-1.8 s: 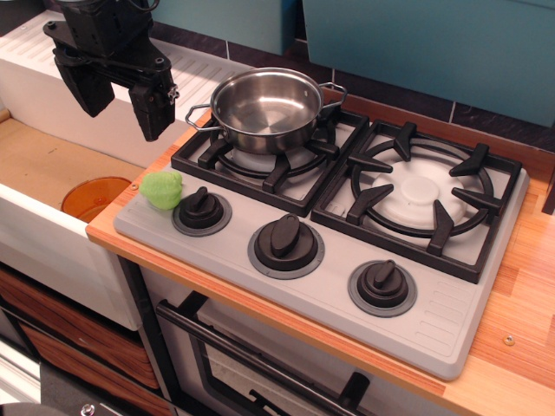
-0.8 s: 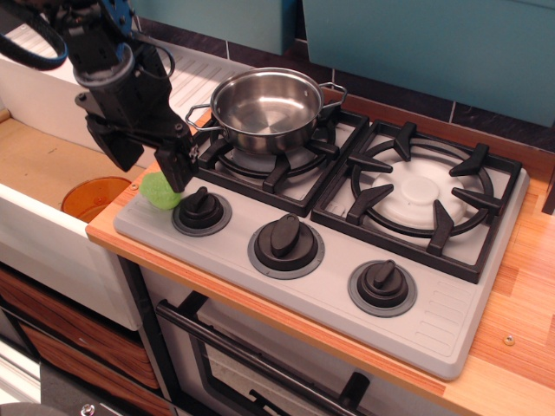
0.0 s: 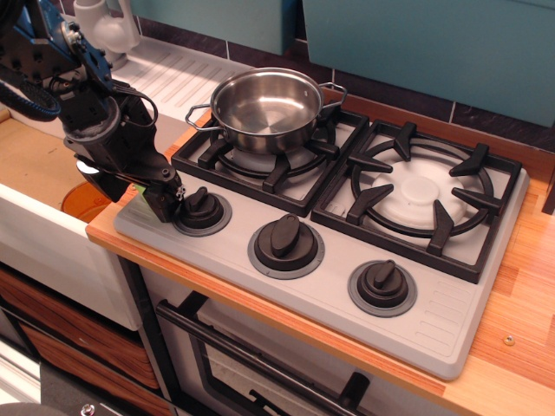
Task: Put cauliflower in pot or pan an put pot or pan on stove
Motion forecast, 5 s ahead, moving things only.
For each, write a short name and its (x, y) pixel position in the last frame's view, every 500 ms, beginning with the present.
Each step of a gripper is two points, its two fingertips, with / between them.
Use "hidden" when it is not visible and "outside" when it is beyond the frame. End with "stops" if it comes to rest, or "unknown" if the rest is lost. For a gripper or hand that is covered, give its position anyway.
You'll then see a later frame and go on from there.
green toy cauliflower: (161, 189) (161, 188) (163, 180) (155, 135) (162, 83) (200, 72) (233, 71) (243, 116) (269, 123) stops
black robot gripper: (115, 201)/(166, 222) (123, 205)/(165, 222) (128, 200)/(170, 218) (118, 155)/(165, 172) (125, 100)/(175, 117) (165, 88)/(214, 103) (201, 87)/(248, 101) (201, 88)/(261, 106) (199, 75)/(265, 93) (241, 61)/(311, 79) (245, 68)/(316, 86)

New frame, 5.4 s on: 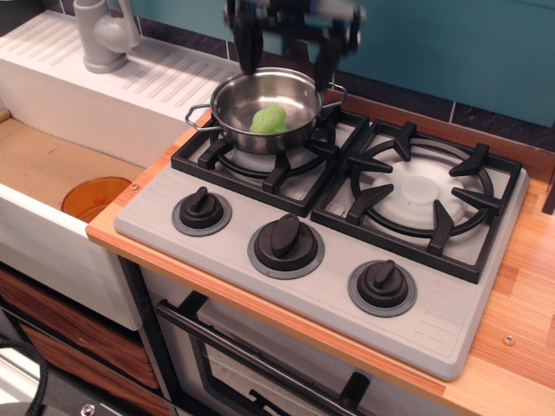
green toy cauliflower: (269, 123) (269, 123) (269, 123) (281, 127) (293, 131) (301, 110) (339, 92) (404, 130) (432, 171) (418, 176) (395, 172)
steel pot with two handles: (266, 110) (266, 110) (266, 110) (276, 115) (286, 120) (292, 102) (327, 85) (389, 116) (419, 152) (419, 160) (419, 160)
black robot gripper: (249, 74)/(320, 92) (285, 115)/(354, 131) (296, 128)/(362, 143) (310, 132)/(356, 143) (325, 135)/(350, 142) (335, 117)/(352, 123) (376, 101)/(395, 109) (439, 137)/(459, 143) (464, 175)/(483, 180) (444, 180)/(482, 189) (415, 178)/(483, 194)

